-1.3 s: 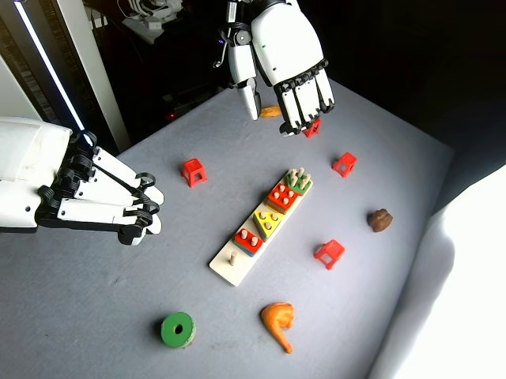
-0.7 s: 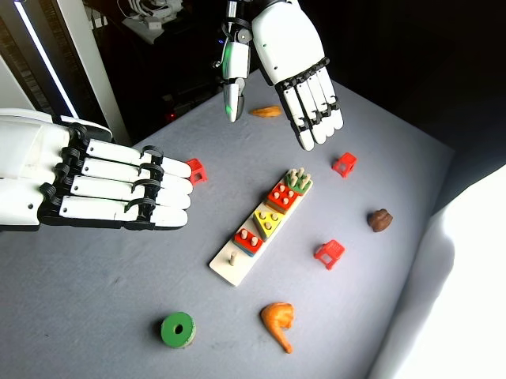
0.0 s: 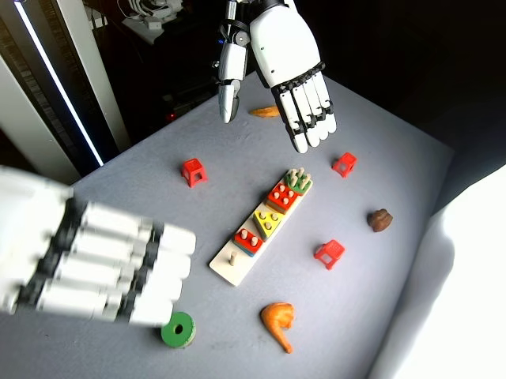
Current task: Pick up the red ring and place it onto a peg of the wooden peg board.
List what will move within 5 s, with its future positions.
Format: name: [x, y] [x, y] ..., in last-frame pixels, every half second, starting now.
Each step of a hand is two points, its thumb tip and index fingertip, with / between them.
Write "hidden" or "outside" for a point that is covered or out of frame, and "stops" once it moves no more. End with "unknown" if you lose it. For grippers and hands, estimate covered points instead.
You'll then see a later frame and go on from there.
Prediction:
left white robot hand: [119, 245]/[194, 242] [141, 282]/[221, 297] [158, 313]/[242, 343] [160, 319]/[239, 350] [163, 321]/[218, 346] [163, 319]/[190, 334] [180, 296]/[210, 314] [214, 241]/[243, 253] [221, 225]/[251, 235] [221, 231]/[250, 243] [221, 238]/[249, 250]

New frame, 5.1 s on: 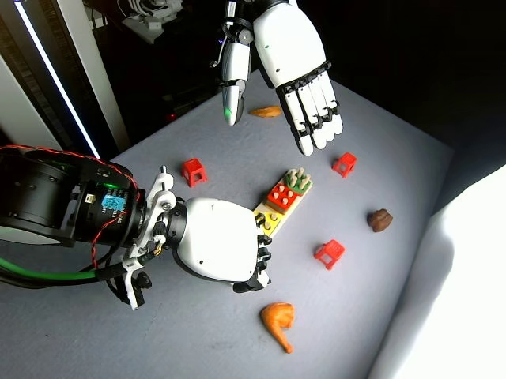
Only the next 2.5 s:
left white robot hand: [221, 239]/[248, 252] [220, 242]/[254, 253] [219, 244]/[259, 254] [182, 257]/[242, 271] [119, 273]/[198, 293] [79, 280]/[161, 302]

